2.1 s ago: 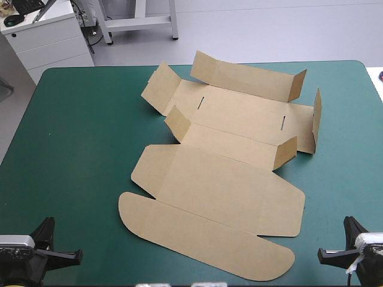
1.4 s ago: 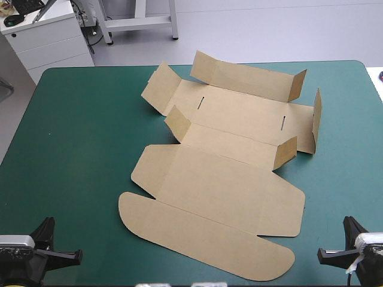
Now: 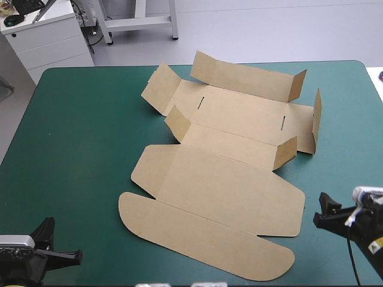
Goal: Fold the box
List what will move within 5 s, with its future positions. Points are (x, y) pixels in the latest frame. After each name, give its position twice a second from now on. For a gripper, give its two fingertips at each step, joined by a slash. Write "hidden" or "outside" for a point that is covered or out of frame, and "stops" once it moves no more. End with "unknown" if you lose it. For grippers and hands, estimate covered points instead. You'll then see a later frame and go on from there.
brown cardboard box: (224, 167) (224, 167) (224, 167) (219, 171) (211, 177) (200, 188) (198, 194) stops
left gripper: (48, 218)/(53, 218) (48, 218)/(53, 218) (48, 218)/(53, 218) (48, 218)/(53, 218) (48, 218)/(53, 218) (48, 218)/(53, 218) (48, 218)/(53, 218) (48, 218)/(53, 218) (48, 218)/(53, 218) (47, 218)/(53, 218) (42, 217)/(60, 216)
right gripper: (321, 194)/(326, 193) (295, 164)/(302, 161) (285, 156)/(295, 155) (273, 154)/(282, 155) (256, 145)/(260, 146) (228, 135)/(230, 133) (208, 135)/(209, 132) (201, 133)/(201, 127) (202, 129)/(199, 117) (228, 110)/(218, 99) (255, 121)/(258, 113)

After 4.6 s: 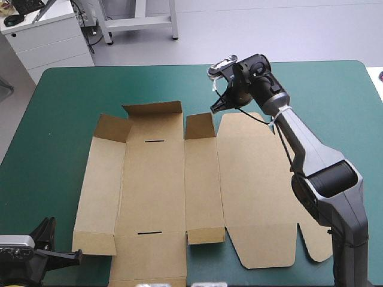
left gripper: (47, 218)/(53, 218) (41, 216)/(61, 216) (35, 214)/(70, 213) (45, 202)/(77, 201) (50, 200)/(77, 201) (39, 205)/(60, 212) (38, 206)/(58, 210) (41, 209)/(57, 201) (57, 212)/(68, 205) (72, 214)/(79, 207) (82, 210)/(89, 203)
right gripper: (233, 106)/(222, 96) (260, 124)/(265, 117) (287, 143)/(307, 139) (301, 187)/(326, 181) (305, 214)/(331, 207) (305, 216)/(331, 209) (304, 216)/(331, 209) (304, 217)/(330, 210) (305, 219)/(331, 212) (305, 221)/(332, 213) (306, 223)/(332, 215)

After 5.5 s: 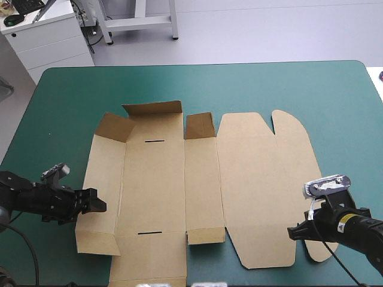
brown cardboard box: (199, 191) (202, 191) (195, 187) (193, 186) (198, 188) (211, 190) (216, 193) (212, 194) stops
left gripper: (97, 216)/(107, 207) (105, 215)/(110, 212) (97, 197)/(99, 195) (113, 161)/(116, 159) (142, 131)/(143, 130) (154, 136)/(156, 134) (165, 137)/(166, 135) (167, 136)/(168, 135) stops
right gripper: (306, 223)/(332, 215) (306, 223)/(332, 215) (306, 223)/(332, 215) (306, 223)/(332, 215) (306, 223)/(332, 215) (306, 222)/(332, 215) (306, 222)/(332, 215) (305, 218)/(330, 212) (297, 183)/(320, 180) (292, 150)/(314, 148) (310, 127)/(334, 126)

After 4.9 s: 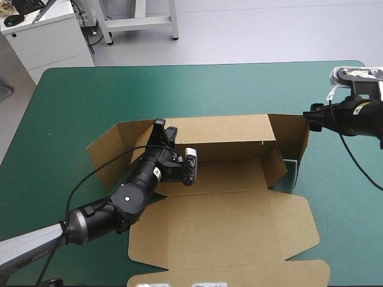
left gripper: (168, 138)/(169, 136) (170, 145)/(171, 143) (170, 145)/(171, 143) (170, 145)/(171, 143) (170, 145)/(171, 143) (170, 145)/(171, 143) (170, 145)/(171, 143) (170, 145)/(171, 143) (168, 144)/(170, 142) (171, 158)/(174, 141) (179, 169)/(183, 145)
right gripper: (311, 129)/(335, 128) (302, 109)/(328, 111) (301, 129)/(321, 131) (302, 142)/(320, 145) (289, 158)/(301, 161) (274, 170)/(281, 173) (259, 173)/(271, 173) (257, 172)/(273, 169) (266, 161)/(273, 159) (266, 159)/(271, 158) (265, 148)/(269, 147)

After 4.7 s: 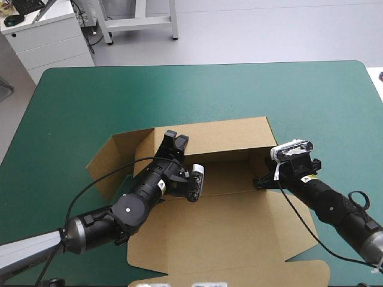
brown cardboard box: (209, 200) (210, 190) (210, 182) (208, 178) (208, 178) (209, 178) (210, 179) (215, 202) stops
left gripper: (172, 163)/(176, 140) (182, 171)/(186, 147) (183, 176)/(187, 151) (155, 151)/(150, 129) (117, 125)/(104, 109) (91, 135)/(84, 125) (65, 146)/(65, 140) (56, 149)/(58, 145) stops
right gripper: (266, 159)/(271, 158) (264, 143)/(268, 142) (261, 130)/(265, 129) (259, 126)/(263, 124) (261, 125)/(265, 124) (265, 123)/(269, 122) (269, 121)/(273, 121) (272, 146)/(277, 146) (267, 135)/(280, 136) (261, 124)/(283, 125) (260, 127)/(284, 128)

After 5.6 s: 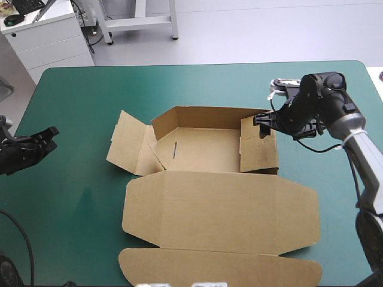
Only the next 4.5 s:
brown cardboard box: (217, 202) (217, 202) (218, 200) (218, 188) (216, 171) (222, 173) (229, 175) (235, 176) (244, 177) (243, 178)
left gripper: (55, 147)/(57, 143) (55, 146)/(57, 142) (56, 145)/(57, 142) (60, 147)/(61, 144) (66, 149)/(68, 146) (93, 146)/(94, 143) (119, 143)/(120, 140) (146, 139)/(146, 136) (167, 137)/(167, 133) (170, 133)/(171, 128)
right gripper: (261, 138)/(285, 138) (258, 149)/(282, 152) (267, 151)/(280, 152) (277, 140)/(282, 140) (285, 123)/(290, 122) (283, 121)/(288, 120) (281, 119)/(286, 118) stops

